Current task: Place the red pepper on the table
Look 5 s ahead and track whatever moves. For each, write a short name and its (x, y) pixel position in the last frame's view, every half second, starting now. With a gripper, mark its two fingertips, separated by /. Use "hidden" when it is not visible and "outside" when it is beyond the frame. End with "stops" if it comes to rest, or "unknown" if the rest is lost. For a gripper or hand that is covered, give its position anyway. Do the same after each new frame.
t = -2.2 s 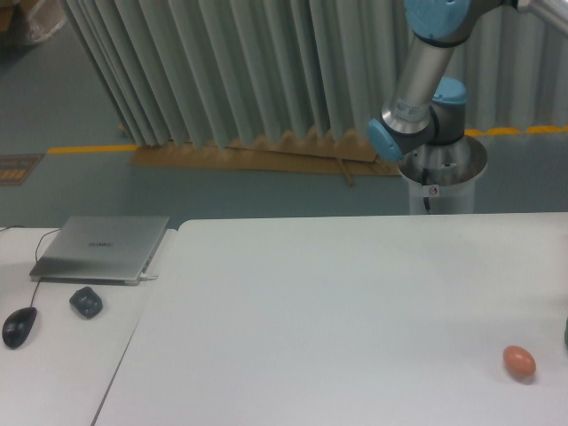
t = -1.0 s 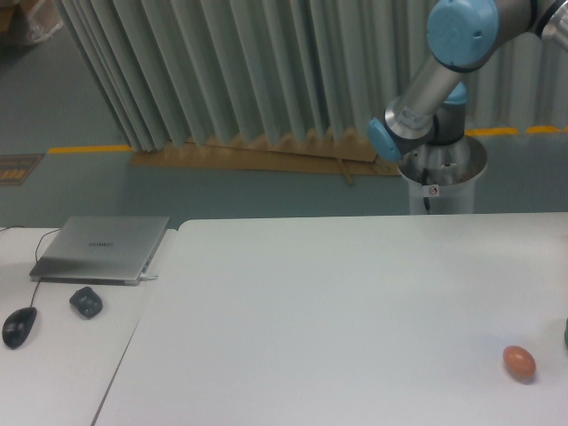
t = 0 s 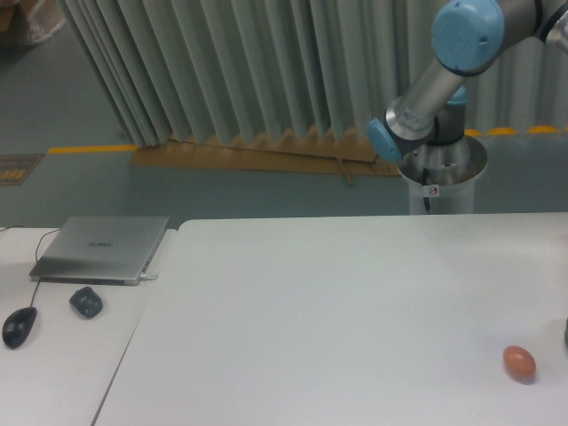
red bell pepper: hidden hidden hidden hidden hidden (550, 288) (500, 315) (492, 329) (485, 331) (478, 334) (473, 335)
gripper: outside outside outside outside outside (563, 297)/(546, 287) (497, 330)/(479, 322) (496, 335)/(479, 329) (482, 335)/(456, 323) (490, 334)/(446, 315) (501, 313)/(450, 293)

